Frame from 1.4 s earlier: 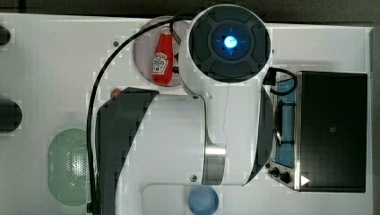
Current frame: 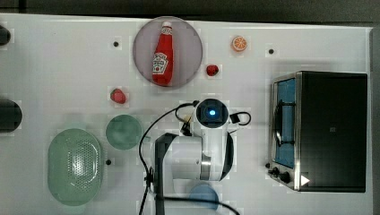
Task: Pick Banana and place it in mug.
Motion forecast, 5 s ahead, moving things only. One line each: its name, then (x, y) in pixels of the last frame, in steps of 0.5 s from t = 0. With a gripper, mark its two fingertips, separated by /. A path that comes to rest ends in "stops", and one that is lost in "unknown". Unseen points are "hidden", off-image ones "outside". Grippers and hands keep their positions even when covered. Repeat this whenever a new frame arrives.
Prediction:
yellow peeled banana: (192, 125) hidden hidden hidden hidden hidden (149, 143) (126, 147) (125, 161) (137, 181) hidden
gripper: (215, 146)/(192, 135) (214, 130)/(190, 126) (209, 128)/(191, 126) (205, 129)/(195, 128) (207, 124)/(195, 123) (185, 125)/(171, 122) (140, 142)/(124, 138) (114, 141)/(102, 136) (129, 148)/(108, 138) (132, 147)/(108, 134) (160, 126)/(136, 105)

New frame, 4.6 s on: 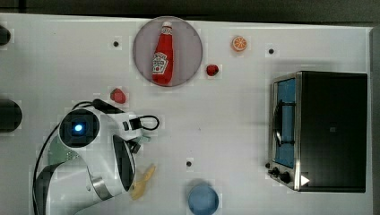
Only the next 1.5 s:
gripper: (131, 145)/(107, 132) (169, 123)/(146, 101) (255, 132)/(233, 96) (239, 145)/(213, 108)

